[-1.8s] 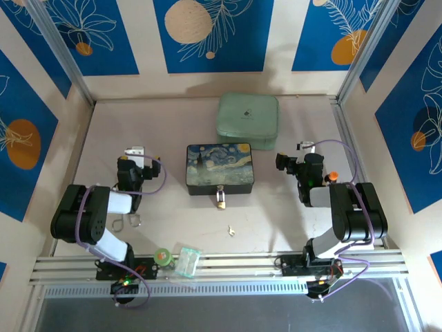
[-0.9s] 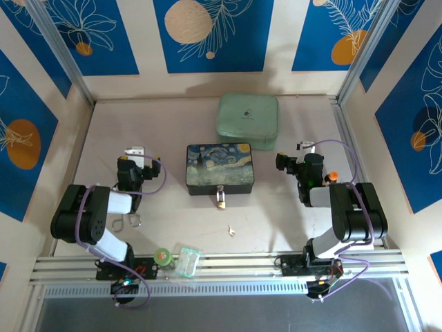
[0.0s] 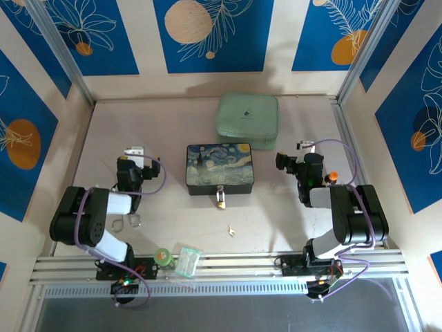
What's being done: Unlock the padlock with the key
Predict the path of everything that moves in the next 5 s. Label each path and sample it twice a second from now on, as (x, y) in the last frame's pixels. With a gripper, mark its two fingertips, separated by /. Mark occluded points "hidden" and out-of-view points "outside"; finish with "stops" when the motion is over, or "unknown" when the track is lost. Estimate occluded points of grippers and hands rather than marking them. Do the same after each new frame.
robot's left gripper: (129, 157)/(153, 157) (121, 146)/(144, 141) (168, 169)/(188, 164) (191, 199)/(209, 196) (190, 202)/(207, 197) (188, 203)/(205, 198) (187, 205)/(203, 199) (191, 205)/(207, 200) stops
robot's right gripper: (283, 153)/(306, 154) (283, 135)/(307, 138) (251, 182)/(270, 184) (237, 227)/(251, 223) (227, 230)/(236, 227) (231, 232)/(239, 229) (235, 231)/(239, 230) (238, 231)/(238, 230) (236, 216)/(245, 213) (229, 219)/(236, 217) (229, 227)/(235, 225)

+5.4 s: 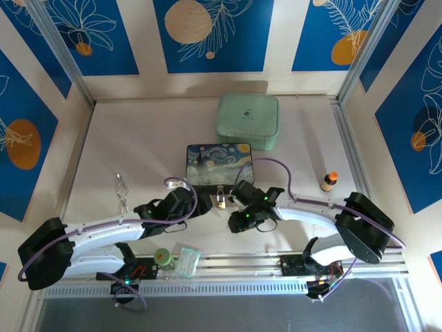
small silver key: (231, 226) hidden (230, 223) (230, 215) (231, 207) (230, 202) (227, 192) (227, 187) (226, 183) stops
robot's left gripper: (193, 205)/(209, 200) (192, 206)/(208, 201) (193, 206)/(208, 200) (205, 207)/(216, 200) (222, 205)/(226, 199) (226, 201)/(226, 201) (222, 182)/(222, 182) (222, 179)/(222, 179) (224, 174)/(224, 174) (224, 169)/(224, 169) (226, 169)/(226, 169)
robot's right gripper: (234, 227)/(240, 225) (233, 227)/(238, 224) (235, 224)/(236, 224) (239, 216)/(239, 216) (234, 204)/(235, 204) (234, 204)/(234, 204) (234, 188)/(250, 188) (233, 178)/(237, 175) (229, 180)/(230, 177) stops

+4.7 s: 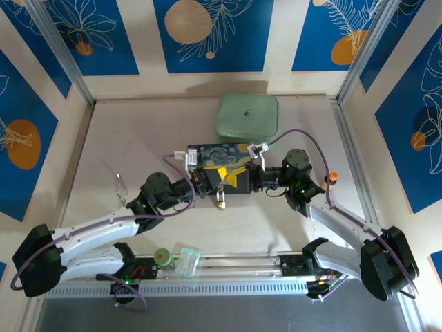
small silver key: (224, 180) (225, 181) (225, 181) (226, 181) (234, 185) (240, 189) (241, 193) (239, 200) (234, 205) (231, 204) (230, 202)
robot's left gripper: (225, 169)/(225, 169) (226, 169)/(226, 169) (225, 170)/(225, 170) (208, 171)/(224, 170) (207, 195)/(223, 194) (213, 204)/(224, 204) (220, 204)/(225, 204) (222, 204)/(224, 204) (223, 202)/(225, 201) (224, 200)/(225, 199) (225, 199)/(226, 198)
robot's right gripper: (227, 178)/(227, 176) (227, 178)/(227, 177) (228, 179)/(228, 178) (229, 181)/(229, 181) (239, 186)/(239, 186) (243, 192)/(243, 192) (244, 195)/(244, 195) (243, 200)/(243, 200) (238, 210)/(238, 210) (234, 207)/(234, 207) (233, 204)/(233, 204)

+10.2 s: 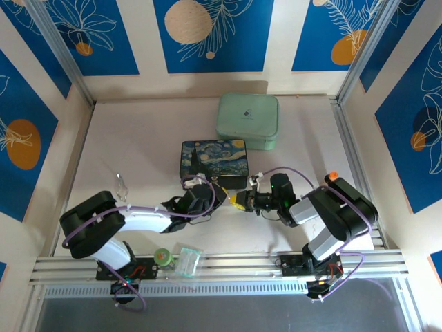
robot's right gripper: (231, 199)/(231, 199) (230, 197)/(230, 198) (230, 195)/(230, 195) (231, 193)/(231, 193) (232, 191)/(232, 191) (232, 189)/(233, 191) (236, 195)/(237, 196) stops

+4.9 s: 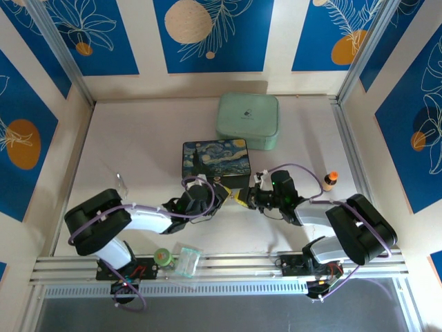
small silver key: (231, 196) (229, 199) (228, 199) (226, 199) (225, 198) (226, 197) (228, 196) (230, 195) (226, 200) (222, 205) (218, 210)
brass padlock: (224, 189) (222, 192) (220, 193) (219, 192) (217, 191) (218, 190) (220, 189) (221, 188) (218, 192) (214, 197) hidden
Starry Night tin box: (216, 165) (215, 166) (214, 167) (214, 166) (213, 166) (213, 166) (214, 166) (215, 165) (212, 167) (209, 168) (208, 169)
robot's left gripper: (228, 194)/(229, 193) (227, 195)/(228, 194) (224, 199)/(224, 198) (223, 197)/(224, 196) (223, 197)/(223, 196) (224, 195)/(225, 194) (224, 197)/(224, 196) (227, 194)/(227, 193) (224, 199)/(225, 198) (220, 203)/(221, 202) (213, 204)/(214, 204)
robot's right gripper: (235, 196)/(235, 197) (236, 194)/(238, 195) (235, 204)/(243, 199) (228, 204)/(232, 199) (227, 200)/(228, 198) (227, 199)/(229, 198) (227, 201)/(228, 200) (230, 198)/(231, 198) (236, 195)/(239, 196) (236, 193)/(244, 193) (234, 175)/(250, 176)

